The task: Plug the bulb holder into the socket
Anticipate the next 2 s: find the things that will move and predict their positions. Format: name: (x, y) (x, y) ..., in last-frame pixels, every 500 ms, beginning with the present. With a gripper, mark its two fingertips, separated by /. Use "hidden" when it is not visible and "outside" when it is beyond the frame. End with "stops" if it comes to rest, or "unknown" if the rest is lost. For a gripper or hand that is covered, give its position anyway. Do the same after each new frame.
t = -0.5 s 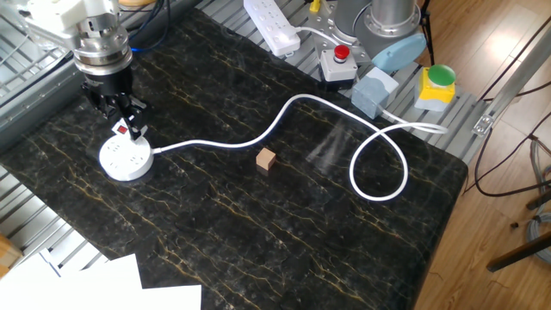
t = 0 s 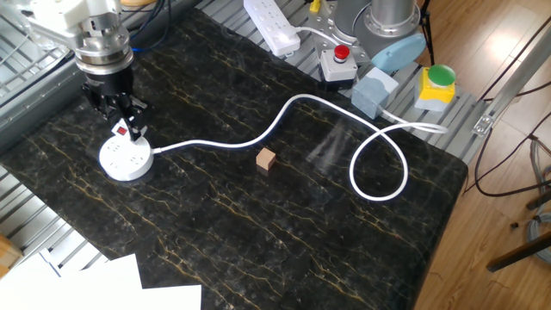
black robot gripper: (136, 139)/(119, 124) (137, 135)/(100, 117) (132, 134)/(95, 111) (133, 136)/(108, 108) (134, 138)/(121, 105)

